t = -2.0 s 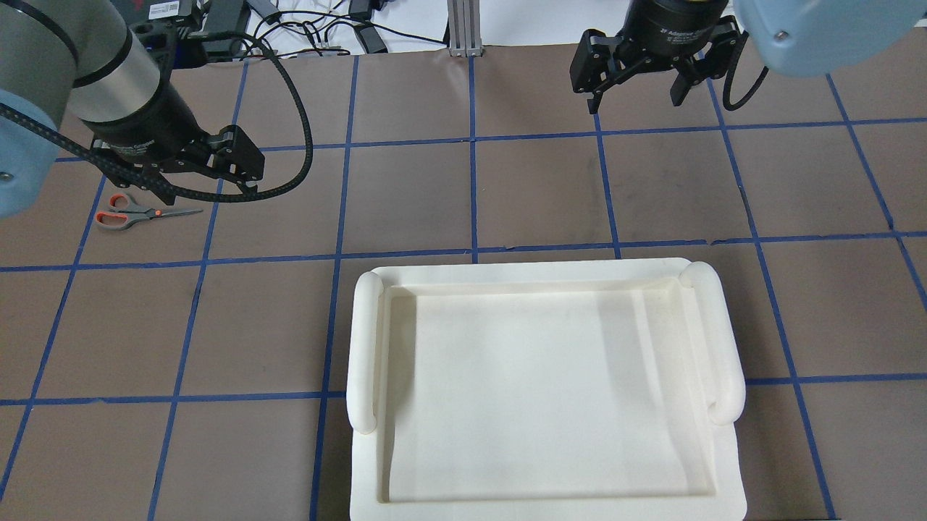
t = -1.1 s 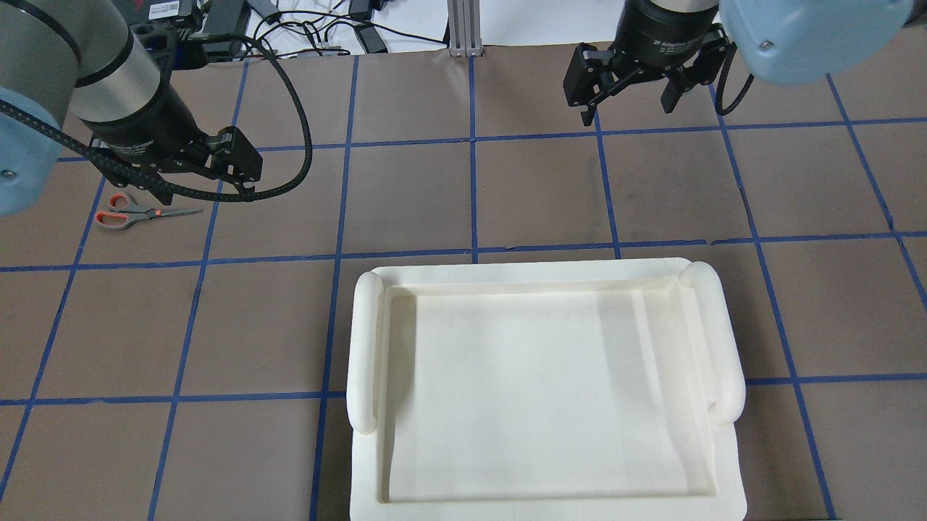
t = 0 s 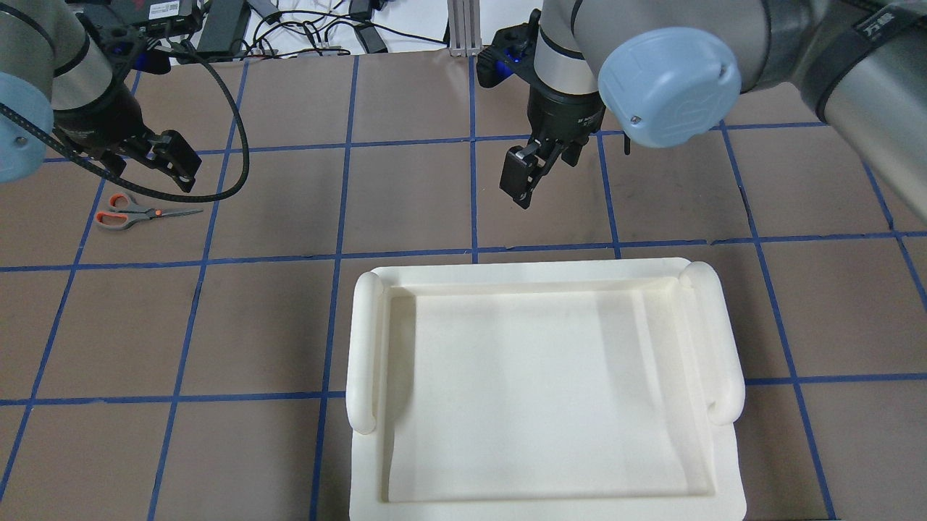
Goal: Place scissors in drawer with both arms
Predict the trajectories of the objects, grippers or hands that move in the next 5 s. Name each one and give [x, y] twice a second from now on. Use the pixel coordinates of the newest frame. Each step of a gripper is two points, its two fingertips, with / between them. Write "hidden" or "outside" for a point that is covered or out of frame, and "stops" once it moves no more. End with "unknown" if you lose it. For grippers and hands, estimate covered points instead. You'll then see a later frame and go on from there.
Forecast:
robot's left gripper: [127, 171]/[190, 186] [118, 155]/[164, 186] [115, 168]/[140, 206] [128, 175]/[136, 217] [148, 179]/[144, 221] [148, 183]/[142, 224] [156, 190]/[146, 229] [152, 196]/[140, 235] [153, 200]/[142, 236] [152, 206]/[145, 227] [147, 200]/[142, 214]
robot's right gripper: [524, 203]/[569, 165] [514, 218]/[551, 178] [534, 235]/[559, 189] [530, 254]/[544, 204] [521, 240]/[528, 189] [514, 247]/[514, 197] [504, 253]/[502, 205] [514, 271]/[511, 226] [522, 285]/[517, 242] [522, 289]/[517, 246] [522, 293]/[518, 250]

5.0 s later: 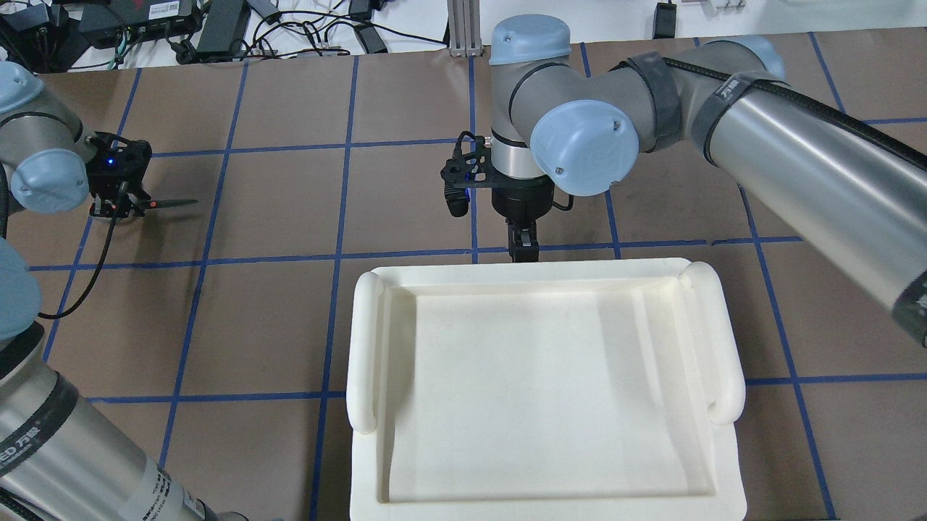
orange-handled scissors: [139, 205] [147, 178] [158, 150] [163, 149] stops
wooden drawer with white handle: hidden hidden hidden hidden hidden hidden hidden hidden [516, 333] hidden [516, 307]
cabinet with white tray top: [546, 391] [546, 391] [546, 391] [546, 391] [546, 391] [546, 391] [546, 391] [546, 391] [546, 387] [545, 367] [546, 384]
robot's left gripper: [148, 198]/[143, 212] [152, 170]/[148, 184] [169, 143]/[166, 159] [179, 137]/[176, 153] [175, 142]/[171, 158] stops
robot's right gripper: [522, 293]/[518, 250] [521, 293]/[517, 250] [519, 290]/[515, 248] [519, 290]/[514, 248] [520, 292]/[515, 250] [520, 293]/[515, 251] [519, 292]/[514, 250] [516, 283]/[512, 240] [515, 268]/[511, 224] [513, 257]/[508, 213] [512, 251]/[508, 206]

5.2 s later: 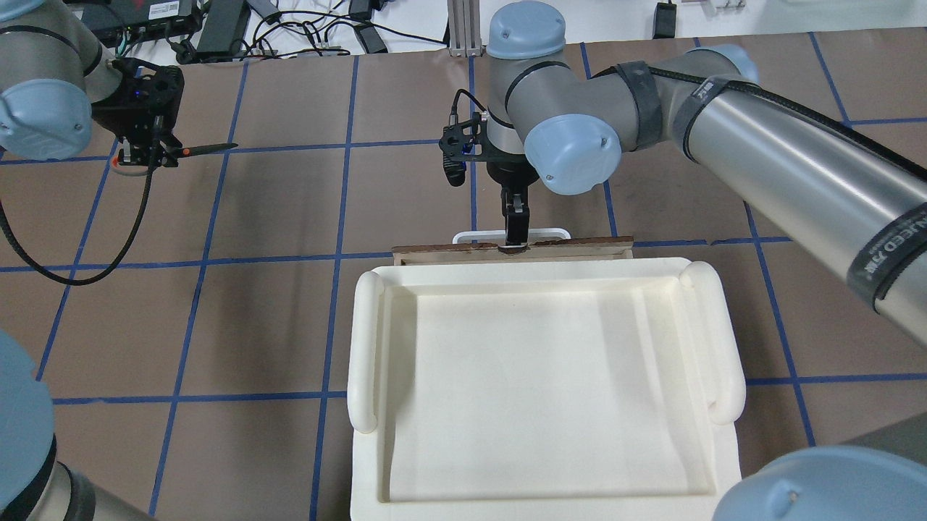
orange-handled scissors: [169, 153] [169, 153] [169, 154] [168, 155] [169, 156] [169, 156] [171, 157] [171, 158] [180, 151] [226, 143] [297, 146]
wooden drawer with white handle: [516, 307] [516, 289] [514, 278] [513, 269] [513, 261] [513, 257] stops
robot's left gripper: [178, 148]/[175, 163] [179, 148]/[175, 164] [178, 149]/[175, 164] [176, 151]/[173, 166] [177, 152]/[173, 167] [177, 152]/[174, 167] [178, 153]/[174, 168] [179, 153]/[175, 169] [183, 148]/[179, 164] [233, 137]/[230, 153] [306, 139]/[304, 156]
robot's right gripper: [514, 245]/[510, 200] [516, 227]/[512, 183] [512, 215]/[509, 172] [510, 207]/[506, 164] [508, 201]/[504, 158] [509, 197]/[505, 154] [508, 193]/[504, 149] [507, 189]/[503, 145] [513, 175]/[510, 128] [562, 166]/[561, 112] [657, 175]/[659, 119]

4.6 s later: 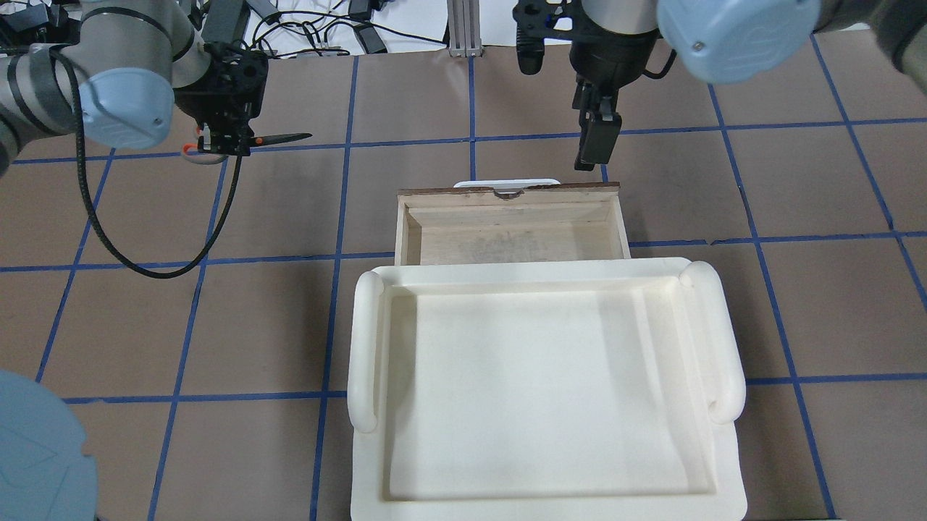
orange-handled scissors: [242, 142] [314, 147] [367, 172] [418, 200] [463, 226] [482, 246] [483, 257] stops
robot's left gripper: [250, 137]/[247, 153] [324, 142]/[322, 159] [378, 158]/[375, 176] [425, 192]/[422, 211] [459, 222]/[457, 240] [484, 237]/[481, 256] [482, 224]/[479, 261] [432, 183]/[446, 220] [293, 121]/[343, 151] [223, 124]/[286, 128] [206, 161]/[275, 157]
robot's right gripper: [583, 167]/[582, 111] [664, 179]/[671, 123] [660, 177]/[695, 128] [644, 156]/[707, 123] [640, 138]/[715, 119] [638, 127]/[716, 115] [636, 120]/[716, 117] [635, 121]/[716, 120] [633, 121]/[715, 123] [632, 127]/[714, 123] [633, 135]/[712, 124]

